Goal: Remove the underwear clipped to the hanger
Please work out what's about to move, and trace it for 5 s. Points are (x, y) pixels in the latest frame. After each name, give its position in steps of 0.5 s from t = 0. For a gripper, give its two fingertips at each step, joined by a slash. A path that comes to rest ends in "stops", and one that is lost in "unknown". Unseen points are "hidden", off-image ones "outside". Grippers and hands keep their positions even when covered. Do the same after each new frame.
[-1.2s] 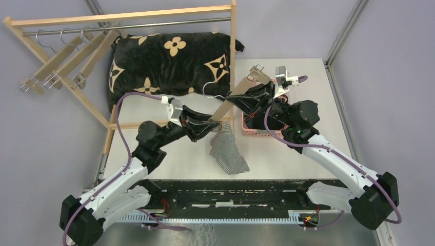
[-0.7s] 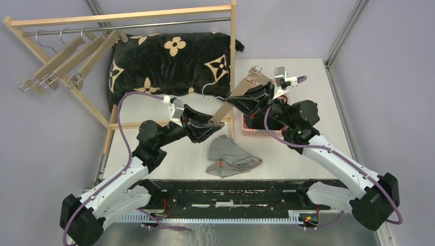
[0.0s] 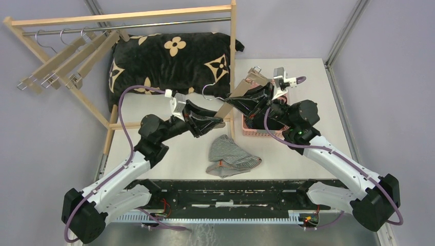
wooden clip hanger: (235, 97) (234, 96) (190, 95) (184, 115) (193, 114) (194, 98) (187, 70) (179, 59) (172, 45) (164, 40) (153, 38)
grey striped underwear: (232, 157) (232, 157) (232, 157) (231, 157) (230, 158) (231, 156) (244, 129) (255, 102) (274, 86) (264, 93) (264, 99)
robot's left gripper: (221, 114)/(223, 119) (220, 117)/(220, 117) (184, 118)/(184, 118) (175, 136)/(175, 136) (184, 131)/(184, 131) (187, 113)/(187, 113) (177, 94)/(177, 94) (172, 81)/(172, 81) (165, 69)/(165, 69) (157, 61)/(157, 61) (149, 59)/(149, 59)
robot's right gripper: (227, 96)/(227, 95) (225, 100)/(228, 92) (236, 116)/(244, 108) (229, 157)/(238, 147) (232, 162)/(237, 157) (236, 151)/(236, 151) (251, 111)/(251, 111) (274, 70)/(274, 70) (282, 60)/(282, 60) (278, 65)/(278, 65) (275, 75)/(275, 75)

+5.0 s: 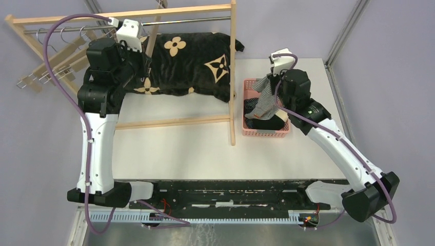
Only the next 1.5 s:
wooden clip hanger: (153, 38) (149, 40) (146, 49) (146, 50)
robot's left gripper: (149, 58)/(149, 58) (141, 61)/(150, 62) (124, 62)/(139, 63) (108, 68)/(124, 67)
robot's right gripper: (275, 74)/(275, 74) (265, 84)/(275, 82) (266, 81)/(285, 77) (294, 71)/(321, 71)

